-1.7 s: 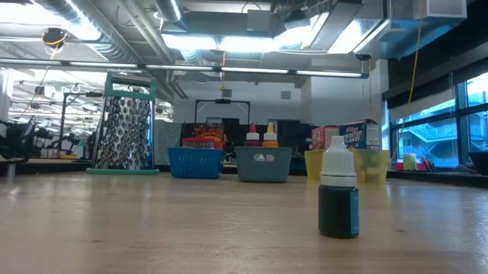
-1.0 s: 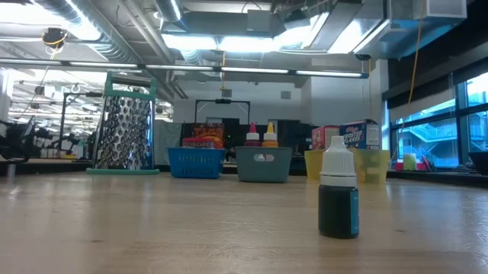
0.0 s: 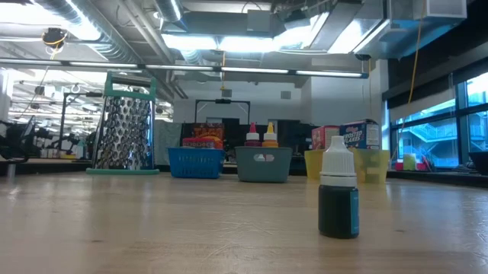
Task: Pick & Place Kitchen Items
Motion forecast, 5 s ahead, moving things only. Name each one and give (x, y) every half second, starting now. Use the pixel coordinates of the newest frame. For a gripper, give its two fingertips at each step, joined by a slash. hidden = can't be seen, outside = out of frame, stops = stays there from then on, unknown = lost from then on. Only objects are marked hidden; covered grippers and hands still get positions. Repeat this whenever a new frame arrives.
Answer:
yellow Corn Pops cereal box: hidden hidden (105, 15) (176, 24) (228, 48) (238, 54) (239, 54) (239, 53) (241, 48) (246, 45) (249, 43)
robot's left gripper: outside outside (48, 14)/(43, 1) (162, 35)/(156, 29) (220, 60)/(217, 60) (223, 65)/(220, 66) (223, 65)/(219, 65) (221, 66)/(218, 65) (222, 64)/(219, 63) (227, 61)/(224, 60) (232, 58)/(230, 57)
robot's right gripper: outside outside outside outside outside outside outside outside outside outside/(253, 8) (232, 4)/(241, 37)

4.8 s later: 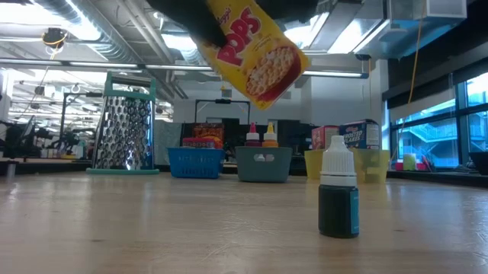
yellow Corn Pops cereal box: (249, 43) (249, 43) (250, 43) (250, 42) (251, 41) (255, 40) (267, 43) (281, 46) (389, 19) (396, 29) (368, 64)
robot's left gripper: (229, 59)/(227, 58) (232, 59)/(230, 58) (231, 59)/(230, 58) (231, 59)/(229, 58) (235, 56)/(233, 54) (239, 52)/(231, 46) (241, 54)/(233, 48) (222, 37)/(214, 27) (202, 41)/(194, 26) (196, 50)/(190, 36) (196, 50)/(190, 36)
robot's right gripper: outside/(246, 18) (231, 7)/(238, 40) (232, 13)/(238, 36) (234, 19)/(237, 32) (234, 19)/(237, 32) (235, 18)/(238, 31) (235, 16)/(237, 30) (265, 22)/(264, 36) (364, 4)/(360, 18) (381, 19)/(385, 23) (357, 56)/(366, 57)

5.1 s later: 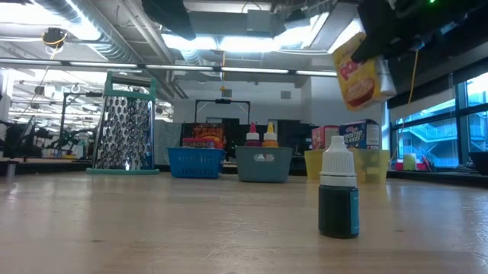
yellow Corn Pops cereal box: (363, 71) (359, 80) (355, 90) (351, 102) (347, 115) (344, 118) (341, 120) (340, 122) (338, 124) stops
robot's left gripper: (196, 50)/(190, 36) (197, 50)/(192, 37) (200, 48)/(196, 35) (200, 48)/(199, 35) (200, 49)/(199, 35) (201, 63)/(199, 54) stops
robot's right gripper: (353, 59)/(363, 61) (351, 68)/(361, 69) (349, 79)/(360, 79) (342, 92)/(354, 92) (336, 105)/(347, 103) (332, 110)/(343, 108) (333, 112)/(343, 110) (330, 113)/(341, 111) (327, 116)/(338, 114) stops

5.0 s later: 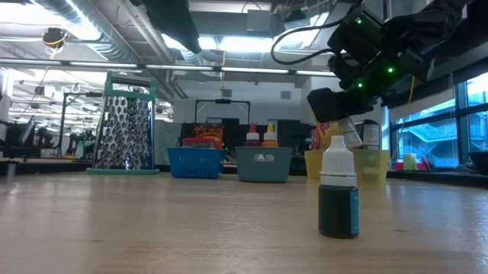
yellow Corn Pops cereal box: (336, 126) (337, 135) (339, 149) stops
robot's left gripper: (202, 62)/(199, 53) (202, 62)/(199, 53) (202, 62)/(199, 53) (201, 62)/(199, 53) (197, 63)/(194, 50) (197, 59)/(193, 42) (197, 64)/(191, 50) (204, 59)/(199, 45) (258, 79)/(243, 62) (297, 84)/(281, 62) (317, 77)/(315, 50)
robot's right gripper: (325, 118)/(335, 116) (323, 119)/(337, 115) (323, 116)/(339, 111) (318, 70)/(333, 65) outside outside outside outside outside outside outside

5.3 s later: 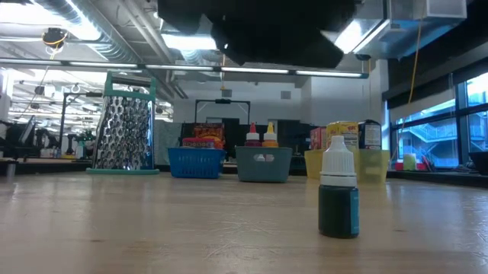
dark dropper bottle with white cap: (339, 189) (339, 189) (339, 189) (339, 189) (339, 189) (339, 189) (339, 189) (339, 190) (339, 191) (332, 167) (319, 118)
robot's left gripper: (337, 81)/(344, 56) (333, 117)/(346, 102) (329, 129)/(344, 112) (325, 157)/(343, 148) (337, 180)/(354, 178) (342, 176)/(356, 173) (345, 173)/(357, 170) (350, 191)/(362, 192) (361, 195)/(375, 197) (365, 198)/(370, 198) (326, 115)/(327, 110)

